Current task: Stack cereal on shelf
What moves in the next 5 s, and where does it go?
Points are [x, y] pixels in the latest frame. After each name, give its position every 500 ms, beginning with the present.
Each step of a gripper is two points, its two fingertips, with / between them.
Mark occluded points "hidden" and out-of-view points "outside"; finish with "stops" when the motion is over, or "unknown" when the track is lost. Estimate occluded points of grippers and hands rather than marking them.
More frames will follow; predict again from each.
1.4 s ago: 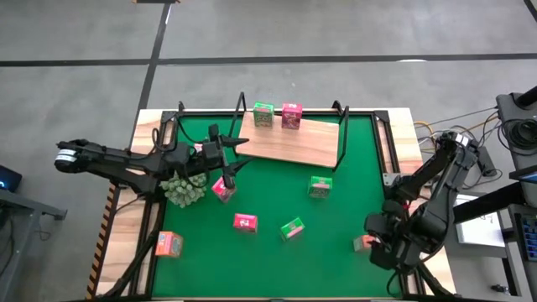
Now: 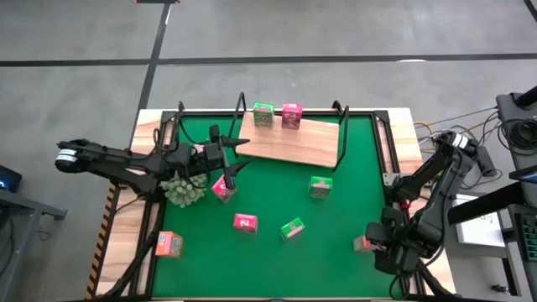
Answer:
orange cereal box: [366, 243] [366, 243] [366, 243] [365, 243] [356, 229] [326, 191] [318, 143] [315, 123] [318, 122] stops
robot's right gripper: [375, 253]/[377, 236] [374, 252]/[376, 237] [373, 251]/[374, 239] [373, 251]/[375, 241] [366, 236]/[368, 228] [336, 198]/[339, 189] [326, 148]/[329, 140] [319, 125]/[321, 118] [320, 121]/[321, 115] stops

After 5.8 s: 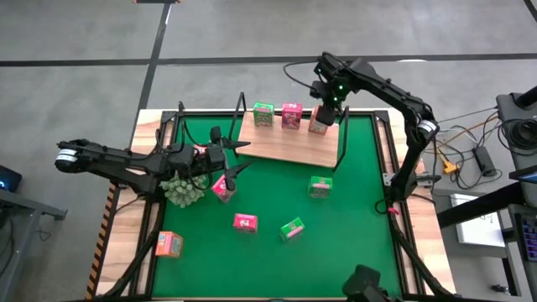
robot's left gripper: [251, 144]/[255, 159] [251, 144]/[255, 159] [251, 144]/[255, 159] [251, 144]/[255, 159] [251, 144]/[255, 159] [251, 145]/[255, 160] [251, 145]/[255, 159] [249, 141]/[254, 154] [237, 152]/[244, 164] [228, 180]/[235, 191] [234, 198]/[238, 211]
robot's right gripper: [319, 116]/[322, 107] [311, 129]/[312, 124] [324, 125]/[324, 125] [311, 125]/[311, 125] [308, 121]/[308, 120] [303, 130]/[303, 130] [294, 152]/[294, 152] [304, 156]/[304, 156] [307, 157]/[307, 157] [309, 155]/[309, 155] [312, 155]/[312, 155]

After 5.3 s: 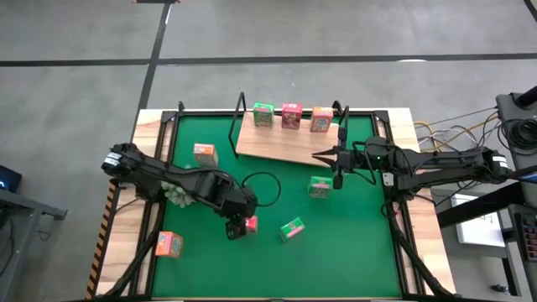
robot's left gripper: [238, 209]/[241, 222] [241, 211]/[244, 224] [244, 210]/[247, 224] [264, 211]/[266, 225] [268, 209]/[272, 224] [258, 222]/[267, 235] [254, 227]/[261, 242] [246, 219]/[253, 235] [244, 210]/[246, 229] stops

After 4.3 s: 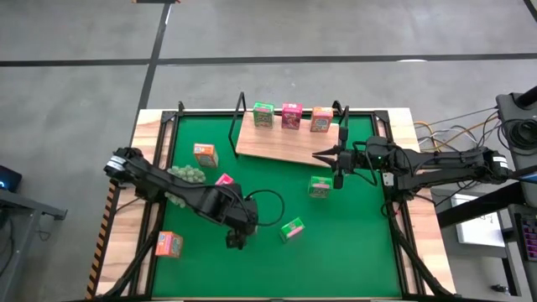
pink cereal box: hidden hidden hidden [257, 221] [274, 176] [284, 145] [288, 134] stops
robot's left gripper: [243, 210]/[245, 229] [244, 212]/[246, 230] [243, 213]/[244, 228] [251, 216]/[252, 226] [270, 170]/[269, 180] [281, 129]/[281, 138] [285, 127]/[285, 135] [287, 126]/[286, 137] [285, 123]/[284, 135] [279, 143]/[278, 154] [277, 146]/[277, 156]

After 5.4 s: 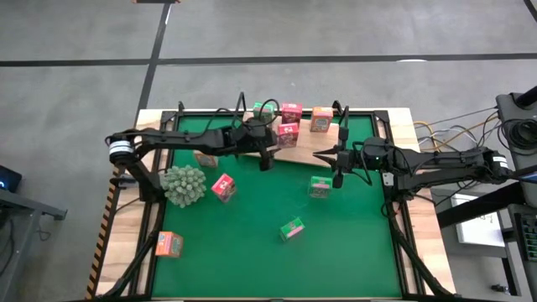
robot's left gripper: [278, 137]/[281, 148] [276, 134]/[279, 144] [279, 132]/[283, 142] [277, 127]/[282, 136] [279, 125]/[284, 134] [280, 123]/[285, 133] [281, 124]/[286, 133] [276, 128]/[281, 138] [236, 148]/[238, 159] [210, 146]/[212, 158] [205, 142]/[206, 156]

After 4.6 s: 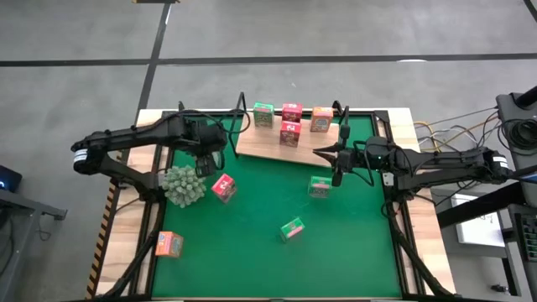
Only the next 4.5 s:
orange cereal box: [206, 155] [206, 155] [206, 155] [206, 155] [206, 155] [207, 154] [223, 155] [243, 155] [268, 159] [264, 181]
robot's left gripper: [209, 145]/[211, 158] [205, 143]/[206, 157] [204, 143]/[206, 156] [204, 145]/[206, 157] [204, 146]/[205, 155] [205, 144]/[207, 154] [205, 139]/[207, 149] [241, 139]/[242, 151] [271, 132]/[273, 144] [285, 136]/[287, 148]
robot's right gripper: [313, 151]/[313, 151] [313, 151]/[313, 150] [313, 151]/[313, 150] [313, 151]/[313, 150] [313, 151]/[313, 150] [313, 151]/[313, 150] [313, 151]/[313, 151] [321, 157]/[321, 157] [328, 160]/[328, 160] [328, 161]/[328, 161]

